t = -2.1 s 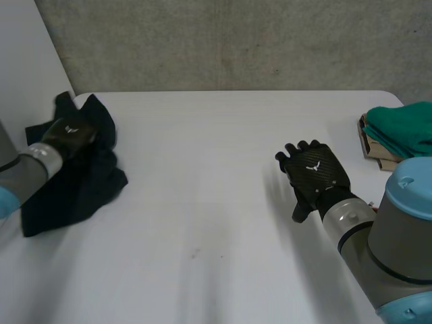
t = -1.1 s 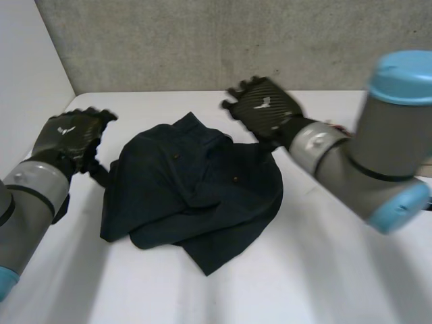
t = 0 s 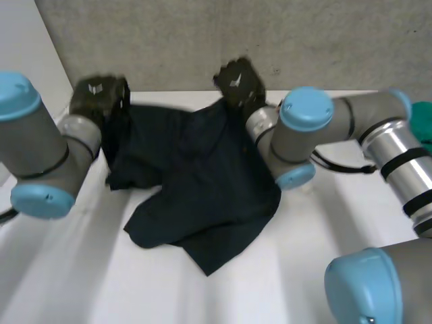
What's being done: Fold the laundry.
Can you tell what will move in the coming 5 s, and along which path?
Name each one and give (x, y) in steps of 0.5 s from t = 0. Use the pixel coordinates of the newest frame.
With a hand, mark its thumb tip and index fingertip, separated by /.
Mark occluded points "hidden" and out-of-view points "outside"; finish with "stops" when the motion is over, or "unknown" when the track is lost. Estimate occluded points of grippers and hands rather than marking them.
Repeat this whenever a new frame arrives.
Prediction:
dark shorts: (198, 178) (218, 184) (240, 212) (244, 217) (239, 174) (213, 88) (195, 107) (207, 143) (213, 159) (212, 156) (217, 167)
left robot hand: (119, 125)/(126, 105) (162, 148)/(172, 118) (158, 240)/(169, 194) (142, 224)/(154, 182) (149, 177)/(161, 148) (144, 68)/(153, 42) (155, 138)/(165, 109) (154, 198)/(165, 165) (151, 214)/(163, 180) (147, 187)/(158, 155) (145, 192)/(158, 161)
right robot hand: (228, 107)/(217, 82) (294, 182)/(266, 152) (320, 218)/(289, 181) (304, 186)/(281, 149) (296, 149)/(281, 124) (294, 64)/(283, 36) (283, 120)/(268, 90) (291, 165)/(273, 128) (291, 194)/(273, 151) (286, 208)/(269, 162) (295, 230)/(277, 184)

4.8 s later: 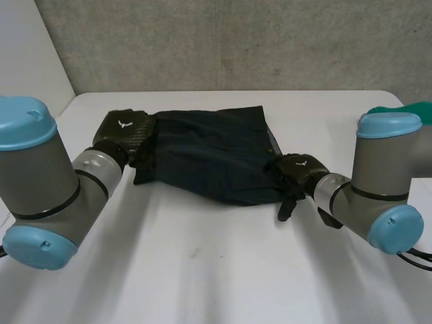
dark shorts: (211, 155) (231, 192) (249, 227) (255, 209) (252, 198) (249, 187) (247, 178) stops
left robot hand: (144, 169)/(155, 138) (147, 240)/(164, 209) (150, 306)/(172, 274) (160, 238)/(173, 212) (160, 218)/(172, 193) (159, 198)/(171, 173) (162, 181)/(173, 156) (177, 173)/(190, 145) (182, 167)/(195, 141) (167, 162)/(177, 139) (144, 179)/(157, 152)
right robot hand: (282, 218)/(267, 169) (322, 255)/(298, 215) (360, 288)/(328, 258) (342, 242)/(317, 216) (330, 235)/(308, 202) (319, 227)/(299, 188) (309, 222)/(292, 178) (307, 228)/(290, 181) stops

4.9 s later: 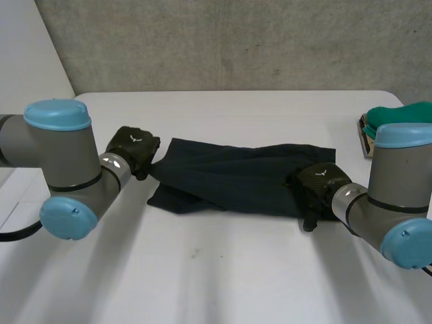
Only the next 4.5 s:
dark shorts: (244, 179) (245, 180) (251, 181) (264, 185) (252, 184) (252, 185) (251, 188) (249, 190) stops
left robot hand: (143, 178)/(155, 154) (146, 184)/(162, 147) (152, 195)/(169, 149) (152, 200)/(168, 152) (150, 190)/(166, 138) (221, 172)/(240, 130) (224, 192)/(238, 161) (220, 188)/(234, 147) (219, 203)/(233, 161) (218, 189)/(243, 135)
right robot hand: (308, 228)/(288, 182) (311, 225)/(292, 179) (326, 214)/(310, 181) (322, 181)/(309, 156) (210, 204)/(199, 182) (306, 189)/(289, 131) (305, 193)/(288, 138) (285, 207)/(268, 160) (274, 215)/(258, 169) (285, 201)/(269, 145)

